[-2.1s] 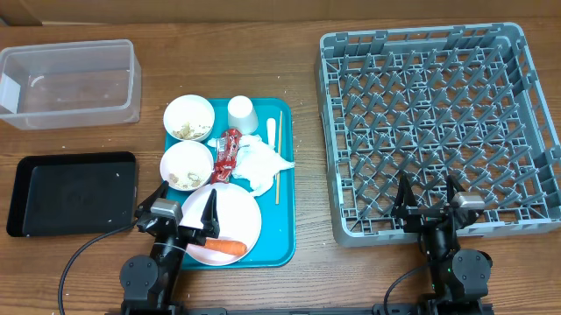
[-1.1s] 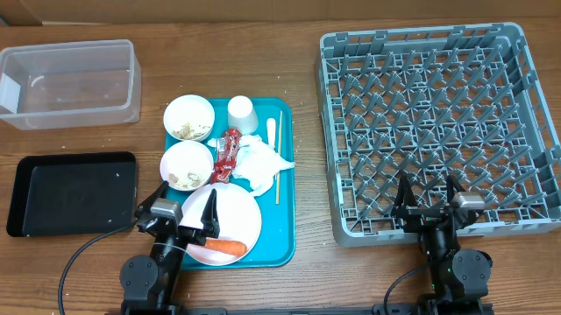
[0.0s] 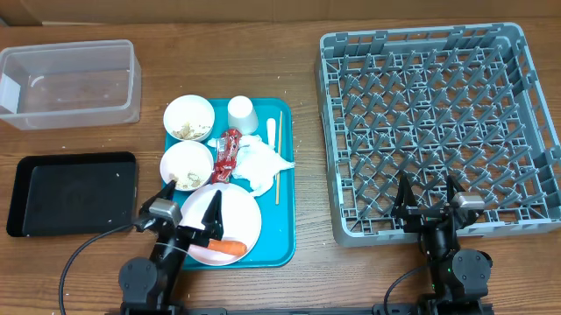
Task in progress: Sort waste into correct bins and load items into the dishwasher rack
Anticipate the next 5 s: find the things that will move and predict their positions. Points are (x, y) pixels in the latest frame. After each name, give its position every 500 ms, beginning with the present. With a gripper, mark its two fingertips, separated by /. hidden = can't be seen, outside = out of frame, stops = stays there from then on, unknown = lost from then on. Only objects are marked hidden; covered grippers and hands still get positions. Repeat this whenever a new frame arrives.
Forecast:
robot's left gripper: (176, 182)/(219, 191) (195, 182)/(231, 198) (174, 178)/(217, 178) (179, 162)/(222, 152) (187, 155)/(228, 143) (193, 155)/(217, 146) (194, 160)/(215, 152) (200, 164)/(219, 156) stops

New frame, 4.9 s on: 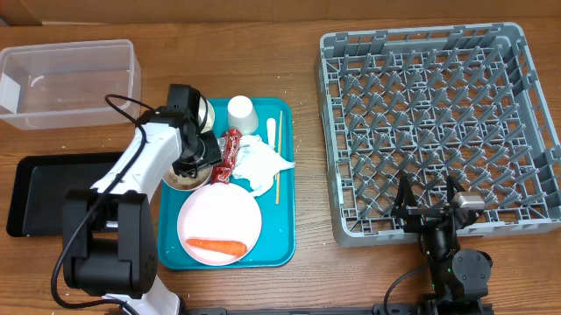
robot's left gripper: (200, 166)/(218, 159) (202, 163)/(214, 158) (199, 165)/(216, 159) (192, 164)/(208, 158) (167, 183)/(192, 175) (200, 236)/(235, 219) (193, 274)/(218, 238) (199, 263)/(216, 226) (213, 254)/(227, 221) (219, 249)/(226, 234) (222, 241)/(225, 235)

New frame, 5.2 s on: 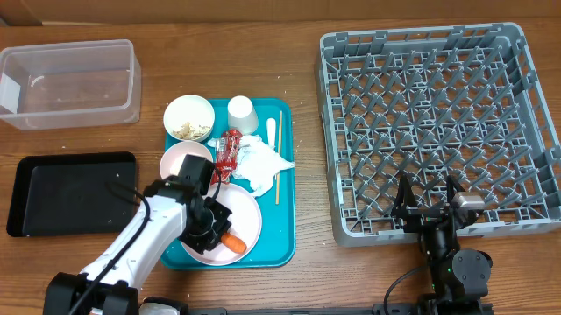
orange carrot: (222, 235) (188, 211) (102, 198) (98, 201) (94, 205) stops
robot's left gripper: (221, 239)/(225, 234) (192, 208)/(197, 202) (98, 200)/(99, 193) (90, 199)/(91, 192) (90, 220)/(97, 187) (76, 190)/(94, 152) (171, 155)/(207, 134) (191, 159)/(219, 144) (199, 164)/(223, 154) (205, 163)/(212, 161) (207, 164)/(207, 164)

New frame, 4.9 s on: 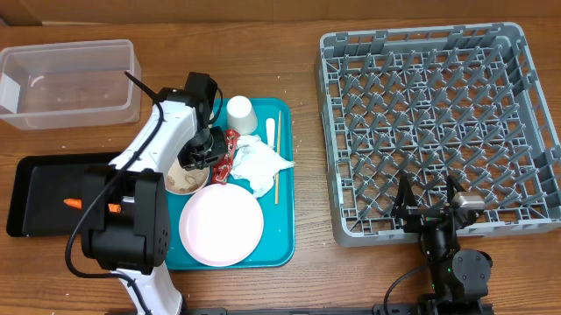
pink bowl: (184, 170) (165, 159) (126, 161) (106, 159) (102, 156) (98, 171) (92, 169) (88, 166) (86, 166) (86, 164) (94, 168)
robot's left gripper: (208, 164)/(209, 164) (200, 150)/(200, 150) (146, 142)/(146, 142) (108, 138)/(109, 138) (104, 136)/(104, 136) (89, 156)/(89, 156) (82, 154)/(82, 154) (75, 158)/(75, 158) (72, 157)/(72, 157) (69, 154)/(69, 154) (77, 159)/(77, 159)

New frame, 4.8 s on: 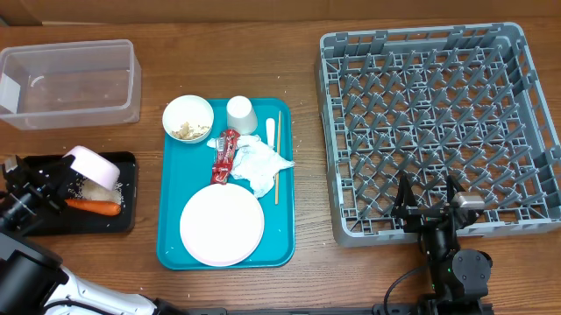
pink bowl: (92, 167) (96, 171) (151, 184) (206, 198) (211, 206) (218, 210) (223, 214) stops
robot's left gripper: (73, 156)/(73, 156) (84, 157)/(84, 157) (180, 166)/(180, 166) (234, 190)/(235, 189) (236, 203)/(237, 203) (237, 204)/(240, 204) (179, 135)/(217, 121) (179, 127)/(210, 119) (183, 126)/(213, 128) (190, 126)/(218, 131) (195, 129)/(208, 131)

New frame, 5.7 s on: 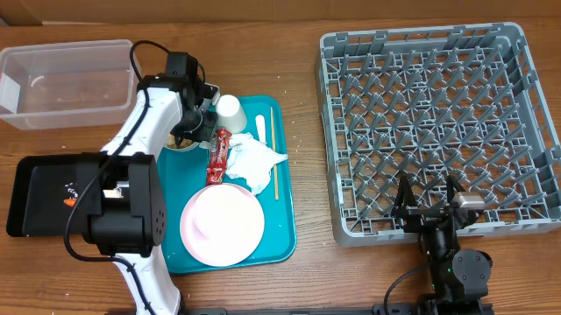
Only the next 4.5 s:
white bowl: (180, 128) (174, 117) (159, 118) (129, 136) (99, 153) (94, 166) (80, 164) (77, 158) (74, 161) (80, 161)
robot's left gripper: (203, 134)/(203, 135) (199, 129)/(199, 129) (186, 108)/(186, 107) (114, 112)/(114, 112) (89, 132)/(89, 131) (88, 151)/(88, 151) (67, 157)/(67, 157) (63, 154)/(63, 154) (54, 156)/(54, 156) (62, 154)/(62, 154)

